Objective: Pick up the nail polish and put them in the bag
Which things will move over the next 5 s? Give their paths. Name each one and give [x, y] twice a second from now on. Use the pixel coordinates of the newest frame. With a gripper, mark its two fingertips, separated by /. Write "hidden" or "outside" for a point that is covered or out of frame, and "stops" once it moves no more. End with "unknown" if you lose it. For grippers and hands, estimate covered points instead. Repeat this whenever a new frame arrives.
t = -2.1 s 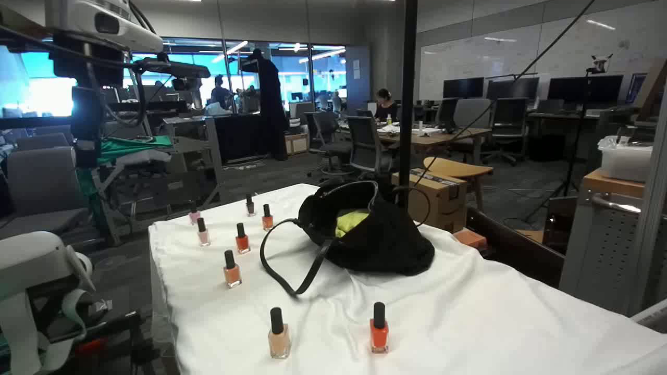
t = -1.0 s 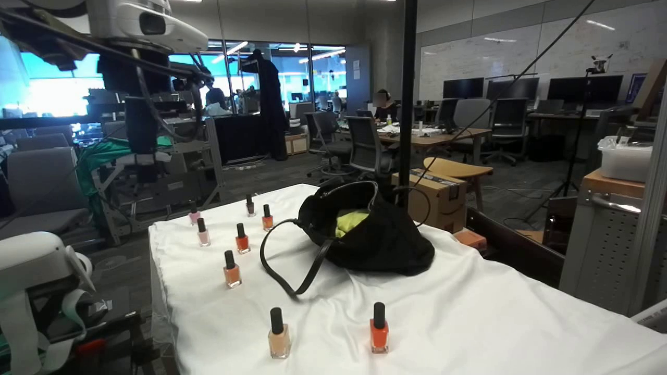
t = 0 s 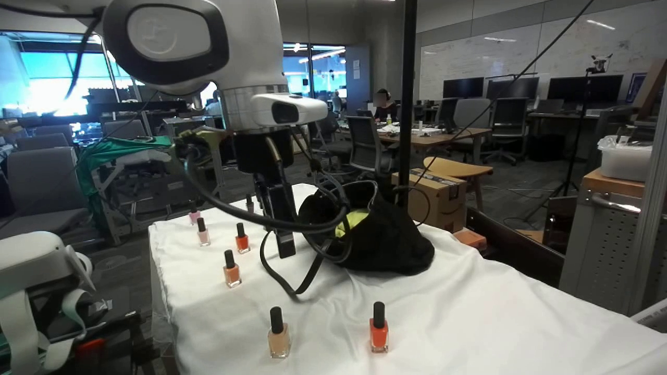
gripper: [288, 255]/[273, 231] [327, 281]/[310, 253] [350, 309]/[334, 277] [367, 328]/[352, 290] [373, 345]/[363, 303] [374, 356]/[368, 311] [371, 365]/[366, 319] [382, 356]/[375, 311] [390, 349]/[382, 305] [393, 353]/[384, 308] [393, 360]/[384, 316]

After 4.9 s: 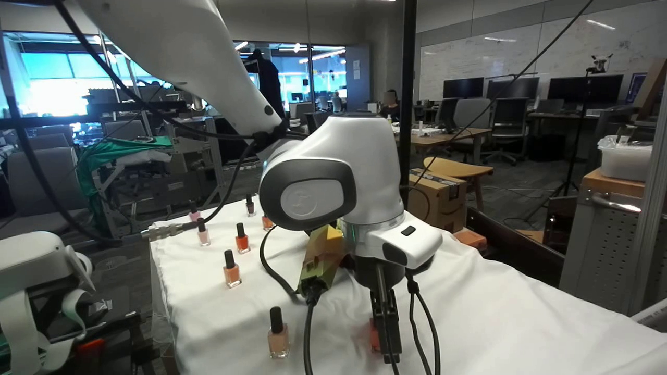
red-orange nail polish bottle: [379, 329] [379, 329] [379, 329] [376, 329] [371, 309] [361, 256] [349, 218] [336, 194] [349, 196] hidden hidden
gripper: [392, 360]/[384, 316] [392, 361]/[383, 316] [389, 357]/[384, 327] [387, 352]/[384, 333] [378, 342]/[374, 325] [379, 274]/[373, 265] [357, 213]/[351, 210] [348, 200]/[343, 197] [362, 203]/[357, 200] [371, 204]/[365, 200] [372, 204]/[363, 196]

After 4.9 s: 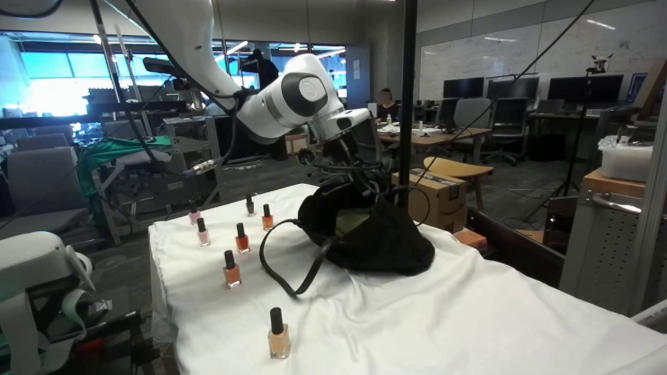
gripper: [372, 204]/[364, 196] [359, 201]/[348, 195] [311, 195]/[301, 187] [264, 238]/[266, 222] [233, 293]/[244, 266] [239, 314]/[249, 281] [256, 339]/[260, 300] [266, 350]/[264, 308] [269, 359]/[267, 315] [276, 361]/[272, 317] [277, 361]/[273, 317]

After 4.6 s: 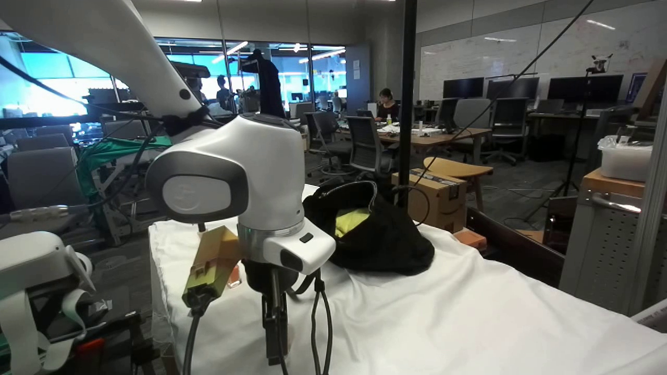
beige nail polish bottle: [278, 334] [277, 334] [277, 334] [277, 325] [278, 309] [292, 256] [308, 209] [327, 196] [346, 198] hidden hidden
gripper: [277, 361]/[272, 317] [277, 361]/[273, 317] [276, 359]/[273, 323] [275, 353]/[273, 334] [271, 347]/[269, 329] [293, 274]/[289, 266] [314, 216]/[307, 214] [333, 204]/[325, 203] [355, 208]/[347, 207] [369, 209]/[355, 208] [366, 207]/[348, 205]

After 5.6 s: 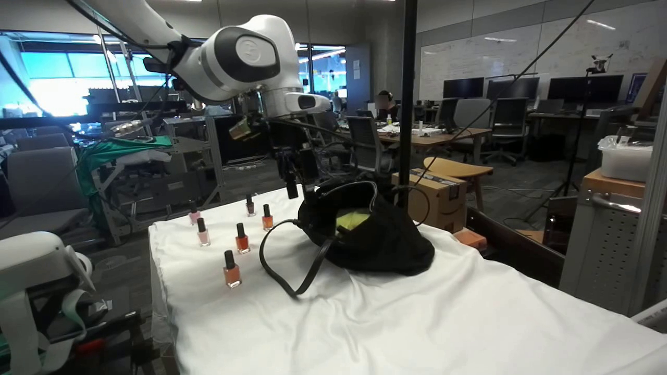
gripper: [312, 202]/[295, 199] [261, 219]/[249, 210] [231, 246]/[220, 234] [228, 257]/[214, 242] [231, 270]/[215, 254] [240, 274]/[224, 258] [245, 278]/[228, 262] [246, 277]/[229, 261] [245, 279]/[228, 263] stops

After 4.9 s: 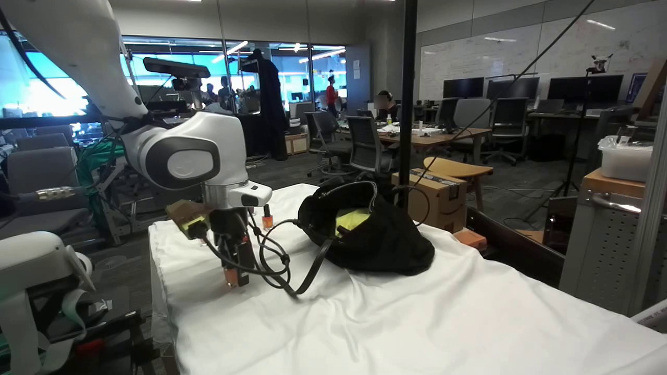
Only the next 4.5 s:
coral nail polish bottle: [231, 272] [231, 272] [231, 272] [231, 272] [230, 272] [232, 267] [245, 250] [259, 232] [281, 217] [311, 204]
gripper: [244, 283]/[227, 266] [244, 283]/[228, 266] [244, 283]/[228, 266] [244, 283]/[228, 266] [241, 283]/[231, 274] [238, 285]/[230, 278] [239, 284]/[230, 278] [262, 252]/[253, 248] [292, 222]/[283, 220] [324, 210]/[315, 209]

